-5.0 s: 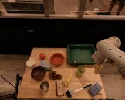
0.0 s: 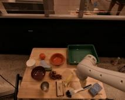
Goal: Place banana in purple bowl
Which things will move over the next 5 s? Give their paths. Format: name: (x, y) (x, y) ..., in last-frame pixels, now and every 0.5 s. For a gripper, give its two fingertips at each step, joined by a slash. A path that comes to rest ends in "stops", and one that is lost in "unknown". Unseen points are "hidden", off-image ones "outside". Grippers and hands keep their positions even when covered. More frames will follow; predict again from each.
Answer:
robot's right gripper: (82, 85)/(75, 71) (81, 86)/(73, 72) (79, 87)/(73, 73) (77, 88)/(72, 74) (77, 86)/(70, 72) (76, 84)/(69, 71) (74, 83)/(67, 71) (73, 84)/(66, 72) (73, 84)/(66, 72) (72, 82)/(68, 76) (72, 79)/(72, 78)

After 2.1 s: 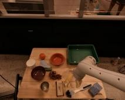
yellow banana: (68, 80) (68, 80) (68, 80) (69, 80) (69, 81) (69, 81) (69, 81) (66, 80) (63, 80) (61, 79) (58, 79)
robot's right gripper: (76, 85)/(70, 72) (75, 84)/(68, 71) (74, 83)/(66, 71) (73, 84)/(66, 72) (73, 84)/(66, 73) (72, 81)/(69, 76) (72, 79)/(72, 78) (70, 80)/(68, 76) (68, 78)/(66, 76) (64, 76)/(63, 75) (61, 74)/(60, 73)

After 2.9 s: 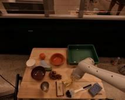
yellow banana: (69, 81) (67, 81) (64, 80) (61, 79) (58, 79) (56, 78) (53, 78) (50, 77) (47, 76) (45, 76) (42, 75)
robot's right gripper: (72, 79)/(72, 78) (71, 80)/(70, 77) (68, 78)/(67, 76) (65, 76)/(64, 75) (62, 75)/(61, 74) (60, 73)/(59, 72) (57, 71)/(57, 70) (55, 71)/(54, 70) (51, 71)/(50, 70) (48, 72)/(47, 71) (45, 72)/(44, 71)

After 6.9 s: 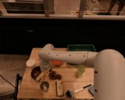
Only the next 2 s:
yellow banana: (41, 76) (39, 74) (38, 73) (38, 72) (37, 72)
robot's right gripper: (44, 73)/(43, 72) (42, 71)/(41, 70) (41, 70)/(40, 70) (42, 70)/(38, 68) (44, 71)/(35, 65)

